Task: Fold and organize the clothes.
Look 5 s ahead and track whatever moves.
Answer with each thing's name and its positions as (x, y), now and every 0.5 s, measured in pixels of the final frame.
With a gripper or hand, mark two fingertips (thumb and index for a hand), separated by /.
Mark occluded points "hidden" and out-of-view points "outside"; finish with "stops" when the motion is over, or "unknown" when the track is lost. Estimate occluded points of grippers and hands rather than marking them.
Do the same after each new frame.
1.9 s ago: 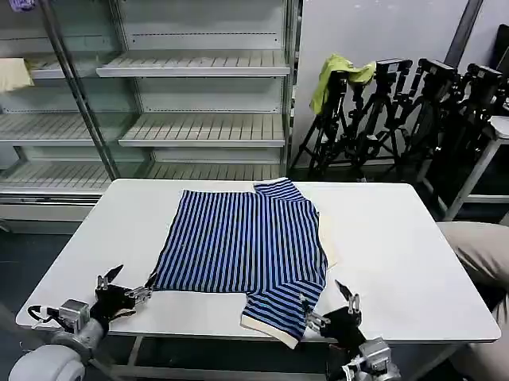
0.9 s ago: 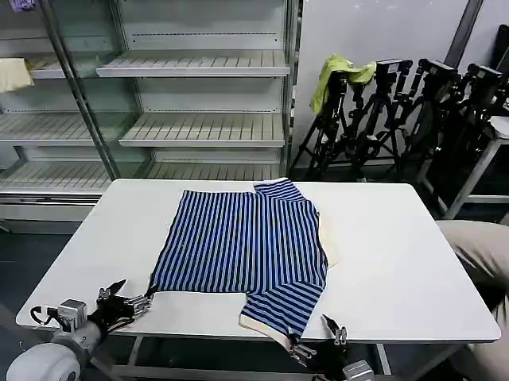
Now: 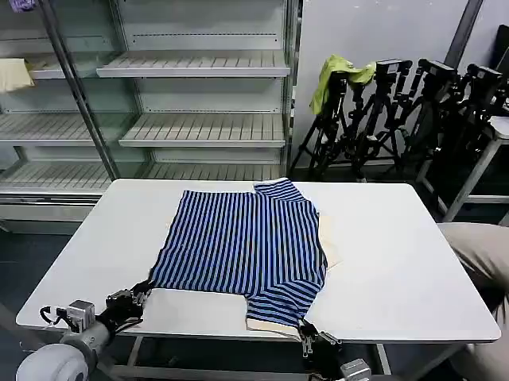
blue striped shirt: (247, 251) (247, 244) (246, 235) (245, 227) stops
robot's left gripper: (150, 281)/(150, 281) (149, 261)/(150, 261) (157, 238)/(157, 238) (164, 231)/(165, 231) (165, 228)/(165, 228) (166, 227)/(166, 227) (168, 226)/(168, 226) (159, 220)/(183, 226) (154, 222)/(179, 227) (154, 231)/(178, 238) (150, 235)/(174, 239)
robot's right gripper: (301, 321)/(301, 321) (302, 283)/(302, 283) (304, 242)/(304, 242) (307, 231)/(307, 231) (305, 229)/(305, 229) (305, 231)/(305, 231) (306, 233)/(306, 233) (296, 239)/(320, 230) (299, 233)/(323, 225) (306, 243)/(331, 235) (309, 254)/(335, 248)

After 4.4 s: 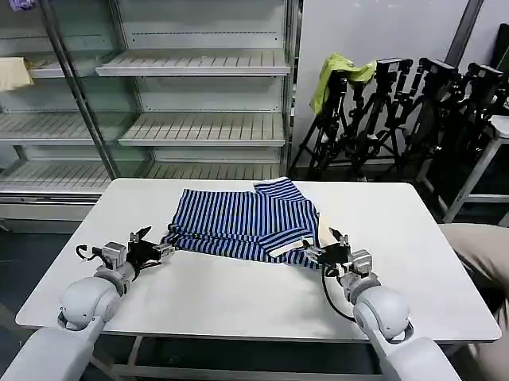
blue striped shirt: (247, 224) (247, 224) (246, 224) (246, 225) (246, 228) (250, 240) (255, 256) (259, 271) stops
robot's left gripper: (152, 227)/(177, 234) (151, 235)/(175, 239) (163, 241)/(163, 241) (162, 244)/(163, 245) (161, 246)/(162, 247) (162, 266)/(163, 266) (155, 293)/(156, 293) (135, 292)/(164, 299) (125, 266)/(155, 273) (145, 240)/(172, 247) (158, 225)/(182, 229)
robot's right gripper: (305, 240)/(330, 232) (310, 253)/(335, 246) (316, 258)/(320, 257) (317, 262)/(317, 262) (321, 264)/(321, 264) (333, 280)/(333, 280) (348, 299)/(348, 299) (336, 311)/(365, 300) (334, 271)/(364, 261) (299, 217)/(324, 211) (287, 202)/(310, 197)

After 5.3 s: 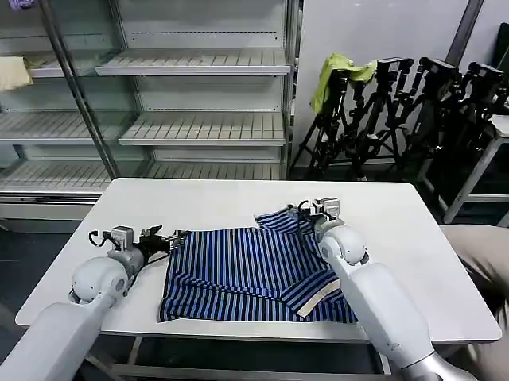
blue striped shirt: (259, 271) (259, 271) (259, 271) (258, 271) (258, 271) (258, 271) (258, 275) (259, 279) (259, 282) stops
human hand: outside outside outside outside outside outside outside outside outside (490, 274)/(476, 280) (491, 276)/(486, 289)
robot's left gripper: (163, 224)/(186, 228) (159, 226)/(182, 229) (173, 230)/(173, 230) (175, 233)/(175, 233) (175, 227)/(176, 227) (174, 228)/(174, 228) (169, 238)/(170, 238) (162, 244)/(162, 244) (160, 247)/(160, 247) (163, 257)/(163, 257) (165, 261)/(166, 261)
robot's right gripper: (291, 205)/(313, 201) (287, 209)/(309, 206) (297, 211)/(297, 211) (295, 213)/(295, 213) (295, 210)/(295, 210) (297, 216)/(297, 216) (302, 221)/(302, 221) (308, 230)/(308, 230) (316, 239)/(316, 239) (320, 248)/(320, 248) (321, 249)/(321, 249)

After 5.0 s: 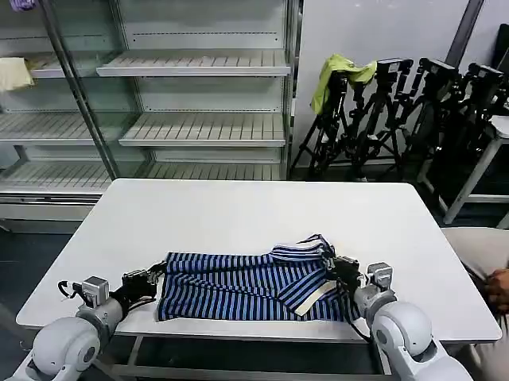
blue striped shirt: (259, 285) (259, 285) (259, 285) (259, 285) (259, 285) (259, 285) (259, 285) (225, 279) (189, 273) (191, 271) (205, 272)
robot's left gripper: (165, 261)/(166, 261) (154, 264)/(180, 271) (145, 253)/(173, 256) (149, 269)/(177, 267) (158, 274)/(185, 269) (173, 273)/(174, 273) (178, 273)/(178, 273) (152, 266)/(153, 266) (89, 240)/(89, 240) (141, 227)/(141, 227) (189, 241)/(190, 241)
robot's right gripper: (321, 249)/(321, 249) (308, 255)/(332, 249) (316, 251)/(341, 245) (319, 250)/(344, 243) (319, 249)/(345, 242) (318, 252)/(344, 244) (319, 253)/(345, 246) (316, 253)/(342, 245) (314, 253)/(341, 245) (317, 250)/(344, 243) (321, 249)/(348, 242)

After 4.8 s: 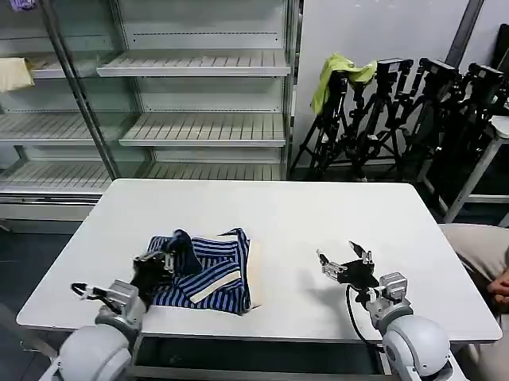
robot's left gripper: (175, 238)/(175, 238) (193, 228)/(194, 228) (210, 230)/(211, 230) (217, 232)/(217, 232) (211, 234)/(211, 234) (220, 239)/(221, 239) (223, 239)/(244, 245) (228, 231)/(255, 238) (187, 219)/(216, 223) (153, 246)/(180, 245) (157, 257)/(182, 254)

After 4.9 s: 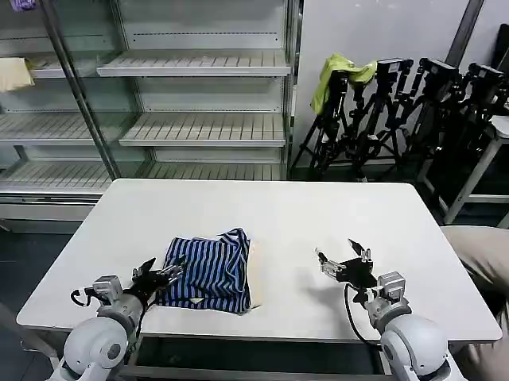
blue striped shirt: (209, 273) (209, 273) (211, 273) (203, 271) (149, 262) (93, 250) (113, 243) (160, 254) (181, 257) (201, 259) (224, 266)
robot's left gripper: (156, 255)/(182, 252) (165, 261)/(189, 256) (179, 261)/(180, 261) (179, 262)/(180, 262) (129, 244)/(129, 244) (35, 214)/(35, 214) (124, 226)/(124, 226) (194, 251)/(195, 251) (195, 228)/(195, 228) (227, 231)/(227, 231) (267, 248)/(294, 264)
robot's right gripper: (318, 248)/(345, 240) (317, 248)/(344, 240) (317, 248)/(343, 240) (316, 249)/(343, 241) (316, 249)/(343, 241) (314, 249)/(341, 240) (315, 252)/(342, 244) (320, 251)/(347, 243) (323, 244)/(350, 235) (333, 230)/(361, 221) (343, 223)/(371, 214)

